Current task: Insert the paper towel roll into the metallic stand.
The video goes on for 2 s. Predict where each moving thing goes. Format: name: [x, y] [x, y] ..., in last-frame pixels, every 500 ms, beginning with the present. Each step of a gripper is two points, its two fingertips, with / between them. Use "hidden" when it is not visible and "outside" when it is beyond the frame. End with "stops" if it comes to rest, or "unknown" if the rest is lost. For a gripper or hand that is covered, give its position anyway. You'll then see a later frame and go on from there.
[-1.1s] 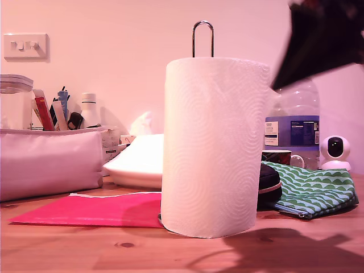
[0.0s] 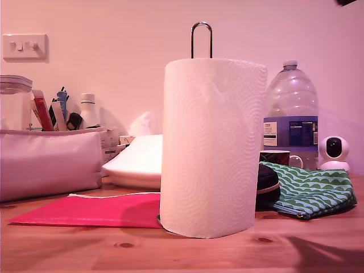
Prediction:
left gripper: outside outside [43, 12]/[47, 6] [10, 25]/[12, 18] outside
right gripper: [342, 6]/[338, 2] outside outside [348, 30]/[344, 23] [353, 66]/[348, 60]

